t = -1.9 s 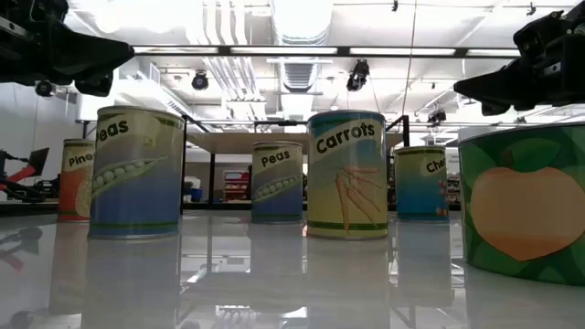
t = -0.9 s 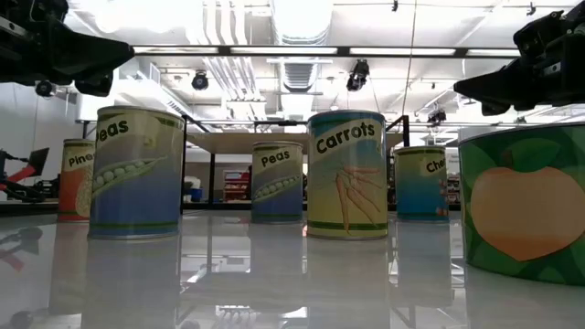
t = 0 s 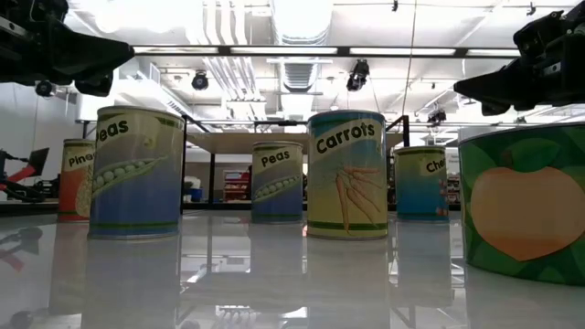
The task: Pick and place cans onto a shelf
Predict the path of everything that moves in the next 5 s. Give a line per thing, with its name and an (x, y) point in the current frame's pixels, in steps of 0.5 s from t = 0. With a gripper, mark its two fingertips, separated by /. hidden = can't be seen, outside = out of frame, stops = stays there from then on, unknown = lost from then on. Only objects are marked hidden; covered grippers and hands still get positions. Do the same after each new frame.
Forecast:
robot's left gripper: (131, 51)/(128, 48) (131, 51)/(128, 48) (131, 51)/(128, 48) (131, 51)/(128, 48) (129, 25)/(126, 22) outside outside outside outside stops
robot's right gripper: (455, 102)/(455, 102) (455, 102)/(455, 102) (455, 102)/(455, 102) (455, 102)/(455, 102) (454, 97)/(453, 97) (445, 37)/(444, 38) (398, 2)/(398, 3) (385, 12)/(385, 13) (385, 13)/(384, 14) (401, 87)/(400, 88) (386, 100)/(385, 100)

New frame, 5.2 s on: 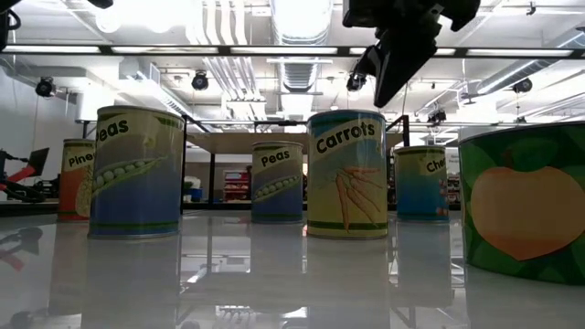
blue peas can: (277, 182) (277, 182) (277, 182) (277, 182) (277, 182) (276, 182) (274, 173) (275, 150) (250, 68) (247, 89) (245, 104)
robot's right gripper: (379, 101)/(378, 102) (357, 89)/(356, 89) (307, 74)/(307, 74) (276, 106)/(276, 107) (283, 122)/(292, 129) (279, 155)/(293, 155) (268, 148)/(283, 152) (269, 117)/(283, 126) (249, 34)/(263, 49) (246, 61)/(259, 70) (242, 82)/(255, 89)

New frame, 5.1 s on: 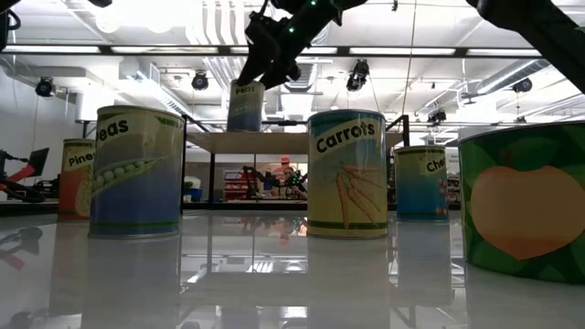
robot's right gripper: (242, 82)/(255, 90) (244, 70)/(258, 79) (271, 85)/(277, 88) (262, 92)/(263, 92) (272, 66)/(272, 66) (314, 35)/(313, 35) (387, 85)/(387, 85) (380, 50)/(375, 60) (403, 60)/(391, 97) (399, 132)/(386, 149) (353, 146)/(354, 155)

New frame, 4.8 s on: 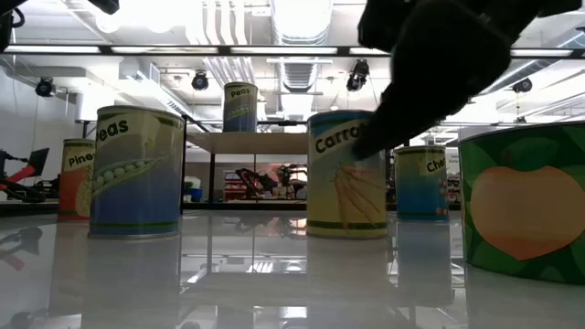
yellow carrots can: (346, 175) (338, 156) (326, 72) (292, 33) (297, 74) (276, 106) (273, 116) (273, 117) (272, 117) (268, 117) (263, 117)
robot's right gripper: (362, 147)/(361, 156) (353, 143)/(351, 151) (333, 43)/(334, 70) (297, 21)/(302, 34) (298, 63)/(304, 70) (275, 95)/(282, 100) (273, 108)/(281, 112) (279, 97)/(287, 104) (301, 107)/(305, 109) (282, 104)/(282, 104) (274, 107)/(274, 107)

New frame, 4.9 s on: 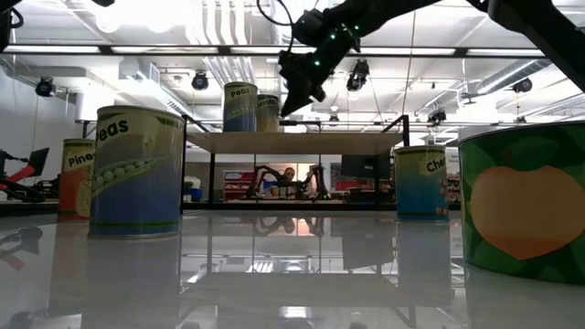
yellow carrots can: (265, 117) (252, 117) (250, 117) stops
teal cherries can: (421, 184) (421, 184) (421, 184) (421, 184) (421, 184) (421, 184) (421, 184) (419, 181) (393, 148) (336, 94) (301, 89)
robot's right gripper: (280, 112)/(280, 112) (269, 105)/(269, 105) (267, 101)/(267, 101) (300, 54)/(300, 54) (400, 94)/(400, 94) (431, 117)/(436, 121) (427, 142)/(440, 146) (416, 163)/(432, 165) (398, 135)/(416, 144) (312, 53)/(335, 75) (291, 71)/(314, 79)

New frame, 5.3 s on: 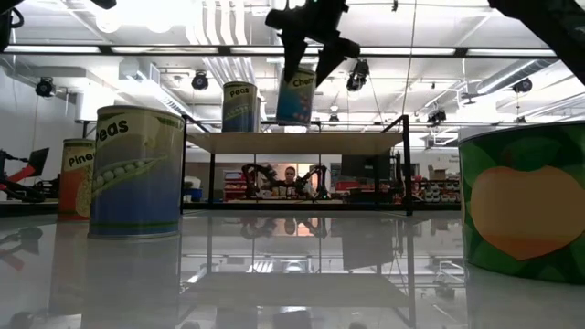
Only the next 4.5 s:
teal cherries can: (296, 97) (295, 104) (295, 107) (293, 107) (289, 108) stops
blue peas can: (137, 172) (137, 172) (137, 172) (137, 172) (137, 172) (137, 172) (137, 172) (137, 172) (137, 172) (181, 170)
robot's left gripper: outside outside outside outside outside outside outside outside (77, 109)/(73, 106) (147, 119)/(145, 116)
robot's right gripper: (291, 82)/(313, 88) (288, 85)/(314, 90) (320, 60)/(340, 66) (312, 98)/(315, 99) (294, 95)/(294, 95) (297, 91)/(297, 92) (305, 65)/(305, 65) (312, 77)/(312, 77) stops

